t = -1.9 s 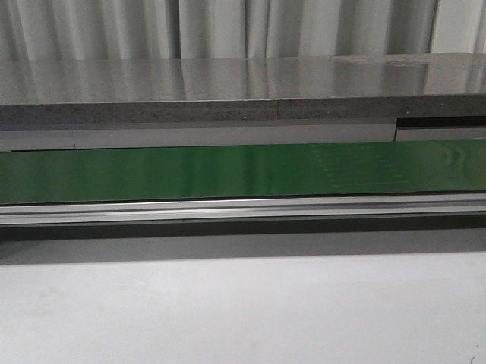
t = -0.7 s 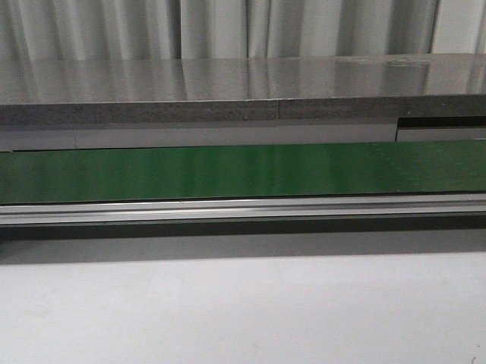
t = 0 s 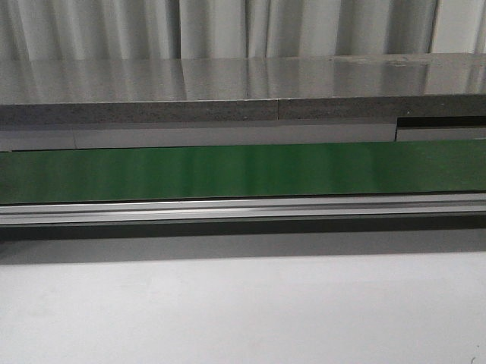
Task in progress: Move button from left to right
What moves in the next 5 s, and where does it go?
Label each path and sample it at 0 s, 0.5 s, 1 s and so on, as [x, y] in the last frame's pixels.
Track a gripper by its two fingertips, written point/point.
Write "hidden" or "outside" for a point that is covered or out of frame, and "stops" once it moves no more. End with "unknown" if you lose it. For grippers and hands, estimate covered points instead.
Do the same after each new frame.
yellow and black push button: hidden [2, 158] [14, 162] [35, 167] [66, 166] [102, 166] [138, 165] [172, 164] [205, 163] [238, 162] [271, 161]
robot's right gripper: outside outside outside outside outside outside outside outside outside outside [427, 51]/outside

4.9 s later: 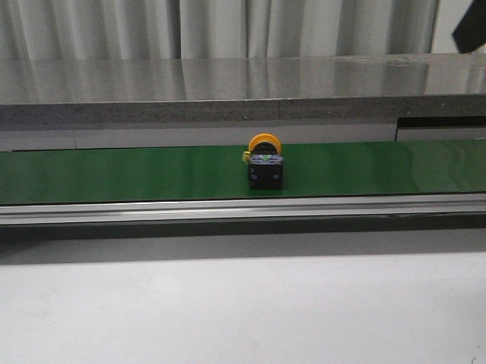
yellow and black push button: [264, 162] [298, 160] [328, 159] [335, 157] [340, 146] [364, 104] hidden hidden hidden hidden hidden
robot's right gripper: [466, 37]/outside [337, 112]/[386, 116] [314, 160]/[358, 160] [322, 156]/[350, 156] [319, 152]/[347, 152] [383, 89]/[413, 88] outside outside outside outside outside

